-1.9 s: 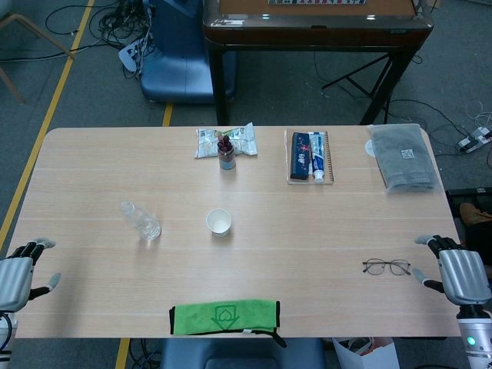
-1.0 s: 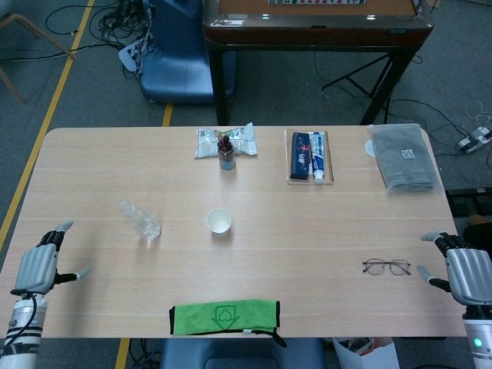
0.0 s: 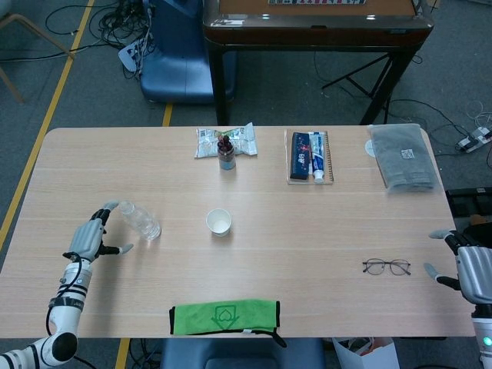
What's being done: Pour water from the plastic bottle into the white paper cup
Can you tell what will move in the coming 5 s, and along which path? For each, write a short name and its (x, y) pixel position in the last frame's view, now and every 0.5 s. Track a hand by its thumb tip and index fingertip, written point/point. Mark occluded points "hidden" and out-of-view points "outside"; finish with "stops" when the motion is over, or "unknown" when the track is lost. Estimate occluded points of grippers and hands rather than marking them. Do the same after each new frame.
clear plastic bottle: (141, 221) (142, 221) (145, 221) (146, 221) (147, 221) (150, 221) (153, 219) (159, 219) (164, 219) (163, 216) (161, 211)
left robot hand: (132, 245)/(118, 202) (148, 240)/(131, 200) (155, 237)/(138, 198) (155, 234)/(141, 203) (158, 234)/(145, 207) (162, 233)/(149, 208) (167, 229)/(154, 206) (170, 227)/(161, 204) (167, 230)/(169, 206) (158, 227)/(168, 206) (151, 220)/(166, 202)
right robot hand: (425, 264)/(429, 235) (429, 263)/(434, 235) (430, 263)/(435, 234) (431, 263)/(436, 234) (433, 262)/(438, 233) (435, 262)/(441, 232) stops

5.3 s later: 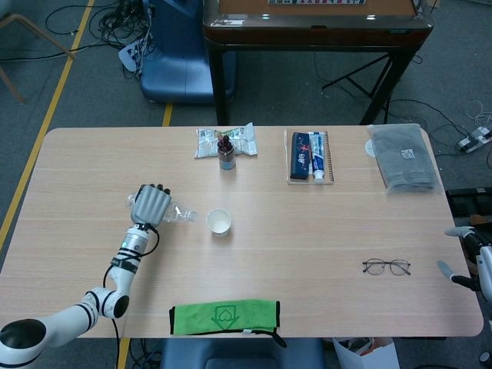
clear plastic bottle: (159, 209) (167, 208) (170, 207) (172, 205) (173, 204) (172, 205) (173, 206) (176, 206) (156, 203) (134, 205) (123, 212)
left robot hand: (149, 217)/(165, 201) (155, 215)/(173, 199) (157, 213)/(177, 198) (159, 212)/(179, 197) (159, 211)/(179, 196) (158, 212)/(179, 196) (162, 214)/(178, 196) (167, 218)/(177, 196) (164, 212)/(156, 190) (149, 211)/(134, 192) (139, 218)/(123, 199)

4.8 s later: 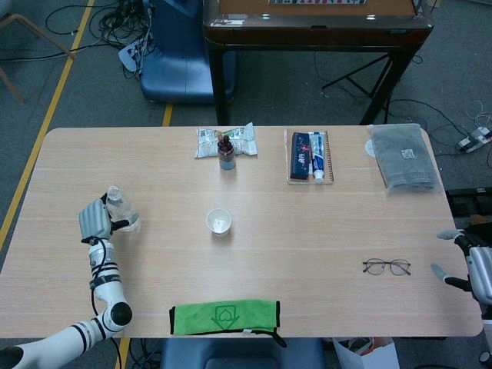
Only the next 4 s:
clear plastic bottle: (123, 210) (124, 216) (121, 218) (116, 219) stops
left robot hand: (138, 216)/(123, 197) (140, 220)/(124, 201) (137, 226)/(121, 204) (130, 228)/(109, 203) (124, 231)/(99, 200) (112, 244)/(92, 204) (97, 257)/(89, 212) (91, 274)/(92, 234) (92, 285)/(94, 246)

